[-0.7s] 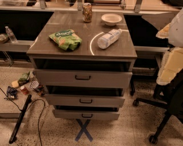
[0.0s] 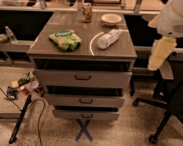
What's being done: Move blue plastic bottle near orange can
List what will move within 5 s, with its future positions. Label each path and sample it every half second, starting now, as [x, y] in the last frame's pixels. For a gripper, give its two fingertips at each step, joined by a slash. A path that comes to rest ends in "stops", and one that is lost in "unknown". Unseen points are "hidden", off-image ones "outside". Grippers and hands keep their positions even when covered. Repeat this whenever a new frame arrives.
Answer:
blue-labelled plastic bottle: [109, 39] [109, 39] [109, 39] [109, 39] [109, 39] [109, 39] [109, 39] [109, 39] [107, 37] [103, 34] [97, 28]
yellow-fingered robot gripper: [149, 25]/[152, 69] [134, 16]/[145, 58] [120, 7]/[138, 47] [117, 8]/[137, 46] [106, 11]/[130, 42] [98, 16]/[124, 40] [96, 22]/[122, 41] [96, 29]/[118, 42] [97, 31]/[113, 41] [95, 29]/[109, 38] [90, 24]/[104, 31]

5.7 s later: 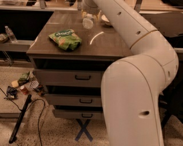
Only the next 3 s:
blue-labelled plastic bottle: [90, 19] [84, 19] [81, 21] [79, 23] [78, 25] [78, 27] [79, 27]
yellow-fingered robot gripper: [83, 17]/[97, 21] [78, 17]/[92, 22] [75, 19]/[89, 23] [74, 21]/[87, 24] [70, 19]/[89, 23] [67, 15]/[93, 20] [69, 11]/[95, 16]

